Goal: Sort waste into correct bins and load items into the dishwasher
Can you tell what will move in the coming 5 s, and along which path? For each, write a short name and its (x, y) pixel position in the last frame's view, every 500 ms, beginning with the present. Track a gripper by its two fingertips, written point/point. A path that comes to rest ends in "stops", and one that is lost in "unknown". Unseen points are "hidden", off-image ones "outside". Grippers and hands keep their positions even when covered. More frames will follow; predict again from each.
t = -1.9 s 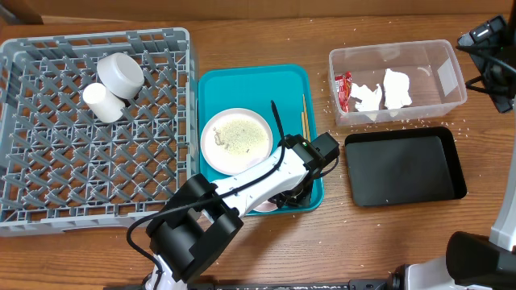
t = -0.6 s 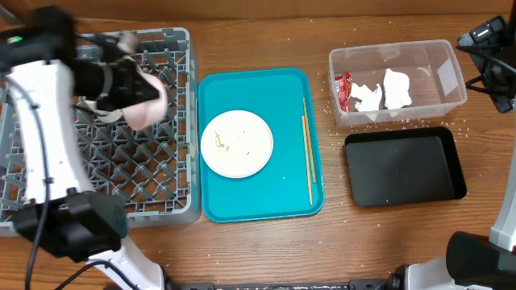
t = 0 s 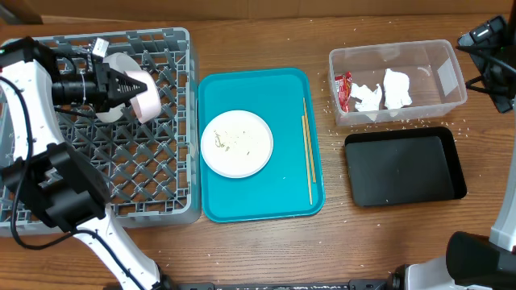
pink bowl: (143, 96) (136, 110) (123, 113) (117, 124) (115, 136) (115, 136) (115, 136) (115, 143) stops
robot's left gripper: (146, 87)/(146, 87) (138, 98)/(138, 98) (120, 111)/(120, 107) (116, 137)/(120, 119) (86, 145)/(99, 126) (92, 100)/(92, 100) (109, 127)/(110, 127) (105, 141)/(105, 141) (41, 126)/(86, 94) stops
robot's right gripper: (481, 46)/(513, 89) (481, 46)/(513, 89) (481, 46)/(513, 89) (481, 46)/(513, 89) (481, 46)/(513, 89) (481, 46)/(513, 89) (481, 46)/(513, 89) (481, 46)/(513, 89) (481, 46)/(513, 89) (465, 31)/(492, 74) (310, 123)/(352, 125)

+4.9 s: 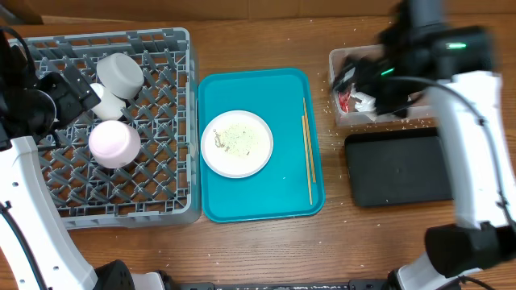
wooden chopstick: (307, 160) (307, 160) (306, 160) (300, 160) (299, 161) (299, 161) (299, 161) (299, 161) (299, 161) (299, 161) (294, 157)
robot's left gripper: (45, 126)/(89, 93) (45, 126)/(89, 93) (45, 126)/(89, 93) (45, 126)/(89, 93) (45, 126)/(89, 93) (45, 126)/(89, 93) (89, 107)/(123, 74) (232, 125)/(274, 115) (273, 155)/(301, 154) (277, 153)/(303, 151) (284, 157)/(301, 155)
robot's right gripper: (329, 101)/(372, 110) (292, 153)/(308, 150) (293, 159)/(310, 157) (296, 163)/(312, 161) (282, 141)/(320, 140) (352, 65)/(395, 80) (435, 58)/(474, 86) (439, 59)/(478, 87) stops

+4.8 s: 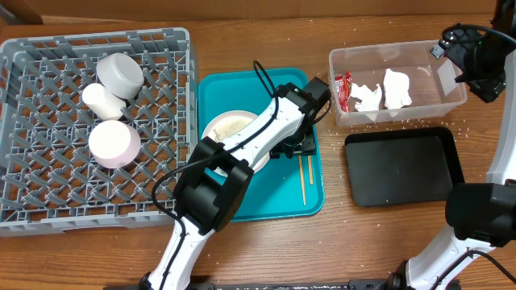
wooden chopstick: (299, 161) (287, 150) (276, 140) (210, 98) (167, 84) (164, 76) (168, 81) (187, 92) stops
robot's left gripper: (280, 156)/(303, 153) (291, 157)/(294, 156) (283, 153)/(283, 153) (208, 85)/(208, 85) (158, 64)/(158, 64) (165, 64)/(165, 64) (166, 70)/(169, 69) (153, 77)/(192, 69) (225, 90)/(262, 81) (281, 129)/(308, 127) (299, 153)/(317, 152)

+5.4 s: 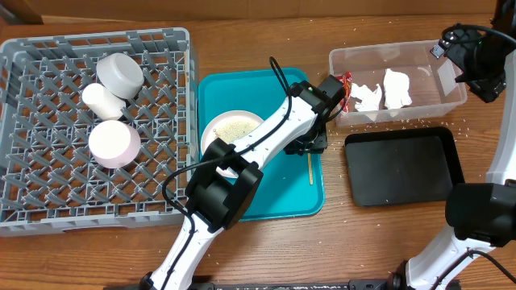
wooden chopstick: (308, 142) (305, 143) (292, 130) (206, 77) (169, 72) (171, 80) (174, 89) (176, 94) stops
robot's left gripper: (295, 151)/(311, 150) (301, 149)/(307, 149) (291, 130)/(291, 130) (202, 76)/(202, 76) (170, 73)/(170, 73) (155, 89)/(191, 87) (131, 76)/(173, 71) (79, 91)/(115, 65) (83, 90)/(117, 64) stops
robot's right gripper: (439, 59)/(478, 87) (439, 59)/(478, 87) (439, 59)/(478, 87) (439, 59)/(478, 87) (439, 59)/(478, 87) (439, 59)/(478, 87) (439, 59)/(478, 87) (441, 38)/(476, 69) (335, 78)/(366, 90) (282, 142)/(282, 142) (265, 148)/(265, 148)

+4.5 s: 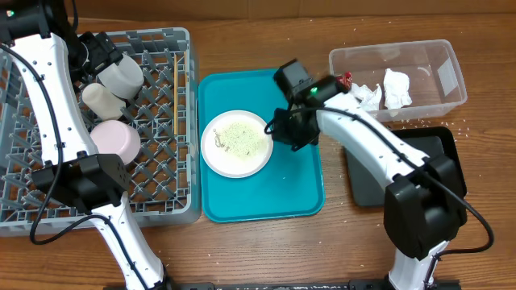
pale pink plate: (236, 143) (242, 147) (248, 150) (272, 159) (272, 159) (272, 159) (271, 164) (275, 169) (278, 165) (299, 156) (326, 144)
rice leftovers: (239, 140) (244, 143) (249, 147) (273, 155) (273, 155) (273, 155) (273, 160) (277, 164) (281, 160) (302, 150) (330, 140)
robot's right gripper: (282, 142)/(282, 142) (265, 148)/(265, 148) (279, 161)/(279, 161) (302, 145)/(304, 146) (225, 159)/(254, 155) (226, 169)/(242, 165) (235, 175)/(237, 175) (242, 176)/(242, 176) (241, 166)/(242, 166) (264, 158)/(264, 158) (293, 133)/(293, 133)

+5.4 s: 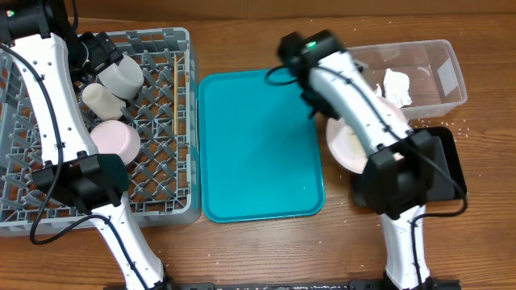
pale pink plate: (368, 135) (397, 132) (410, 134) (423, 130) (419, 130) (423, 128) (421, 128) (420, 126) (421, 124) (423, 121) (431, 122)
rice leftovers: (372, 135) (400, 139) (413, 150) (425, 149) (421, 152) (422, 155) (418, 159) (416, 162) (415, 165) (414, 167) (414, 170)
robot's right gripper: (344, 110)/(344, 110) (388, 97)/(388, 97) (411, 98)/(411, 98) (430, 92)/(430, 92) (421, 86)/(421, 86) (435, 89)/(435, 89) (427, 86)/(427, 86) (438, 83)/(438, 83) (435, 81)/(435, 81) (438, 79)/(438, 79) (448, 83)/(448, 83)

